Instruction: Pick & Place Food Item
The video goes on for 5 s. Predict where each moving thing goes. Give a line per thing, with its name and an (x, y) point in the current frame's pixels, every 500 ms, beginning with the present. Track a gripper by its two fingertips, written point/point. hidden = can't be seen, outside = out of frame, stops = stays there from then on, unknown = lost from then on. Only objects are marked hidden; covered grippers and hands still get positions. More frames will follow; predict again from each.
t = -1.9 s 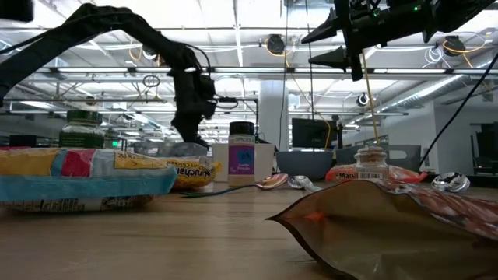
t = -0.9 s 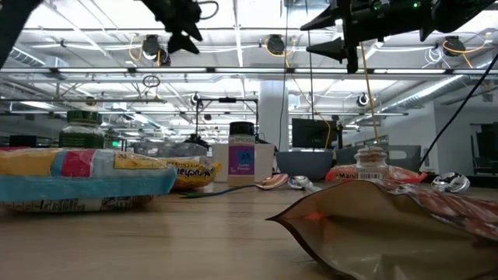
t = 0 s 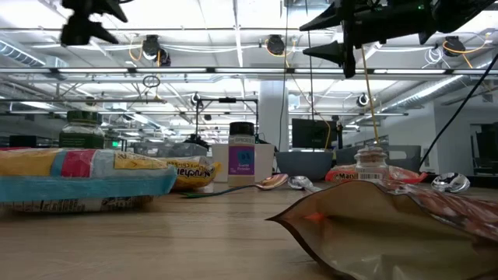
robot's left gripper: (117, 43)/(126, 22) (87, 47)/(101, 26) (43, 55)/(51, 32) (13, 66)/(3, 37) outside outside outside outside outside outside outside
robot's right gripper: (299, 30)/(303, 51) (302, 48)/(307, 67) (303, 46)/(307, 67) (295, 10)/(296, 36) outside/(280, 31) (267, 9)/(269, 41) stops

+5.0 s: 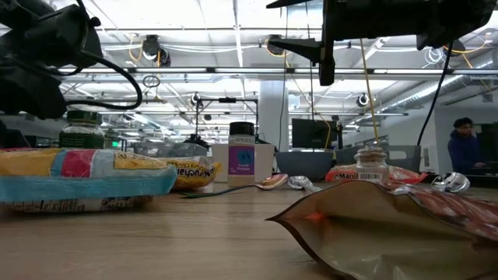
red and yellow beef ramen packet: (5, 157) (5, 139) (5, 122) (14, 100) (58, 66) (102, 32) (181, 2) hidden hidden hidden hidden
robot's right gripper: (267, 11)/(269, 42) (267, 11)/(269, 42) (267, 11)/(269, 42) (267, 11)/(269, 42) (267, 5)/(268, 36) outside outside outside outside outside outside

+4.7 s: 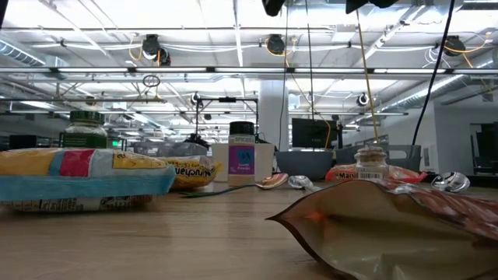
red and yellow beef ramen packet: hidden hidden hidden hidden hidden (198, 3) (170, 46) (176, 45) (173, 42) (170, 39) (166, 39)
robot's left gripper: outside outside outside outside outside outside (175, 7)/(175, 7) (171, 5)/(171, 5) outside outside outside
robot's right gripper: outside outside outside outside outside outside outside/(254, 14) (258, 1)/(252, 21) outside/(243, 14) (224, 10)/(217, 29) (207, 12)/(203, 31)

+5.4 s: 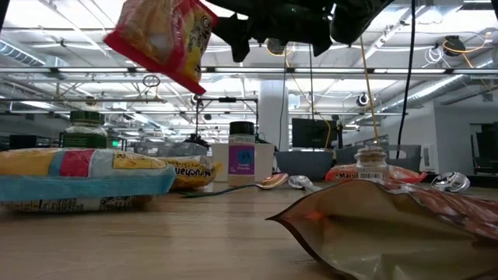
red and yellow beef ramen packet: (163, 38) (163, 35) (165, 36) (176, 36) (212, 35) (249, 33) (288, 26) (313, 35) (315, 61) (323, 81) (329, 97)
robot's left gripper: outside outside outside outside outside outside outside outside outside (225, 2)/outside (225, 5)/outside
robot's right gripper: outside/(201, 18) outside/(201, 13) (203, 4)/(203, 4) (203, 3)/(203, 3) (226, 3)/(226, 3) outside outside (313, 5)/(313, 5) (319, 34)/(319, 34) (317, 57)/(317, 57) (325, 70)/(325, 70)

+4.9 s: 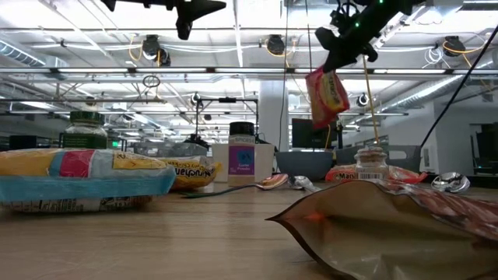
red and yellow beef ramen packet: (326, 96) (335, 101) (345, 107) (354, 116) (337, 98) (309, 71) (293, 53) (288, 50) (287, 47) (288, 44) (277, 36)
robot's left gripper: (225, 4)/outside (224, 10)/outside (224, 10)/outside (224, 11)/outside (223, 9)/outside (218, 23)/(214, 4) (247, 17)/outside (257, 30)/(251, 13) (257, 25)/(254, 18) (259, 15)/(259, 14) (251, 18)/(251, 17)
robot's right gripper: (324, 71)/(324, 71) (339, 67)/(339, 67) (352, 83)/(352, 83) (357, 92)/(357, 92) (341, 78)/(341, 78) (308, 42)/(308, 42) (296, 15)/(296, 15) (291, 11)/(291, 11) (291, 12)/(291, 12) (291, 12)/(291, 12) (293, 0)/(291, 16)

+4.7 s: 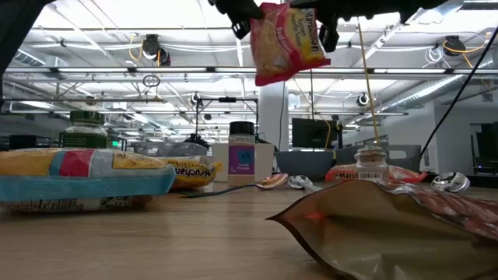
red and yellow beef ramen packet: (288, 42) (270, 33) (252, 23) (236, 13) (230, 3) (233, 7) (237, 11) (242, 17) (250, 14) (280, 34) (315, 61)
robot's left gripper: (259, 15)/(259, 15) (247, 14)/(247, 14) outside outside outside outside outside outside outside outside outside
robot's right gripper: (290, 6)/(290, 8) outside/(294, 18) outside/(278, 8) outside/(247, 3) outside outside outside outside outside (279, 4)/(279, 4) (309, 40)/(309, 40)

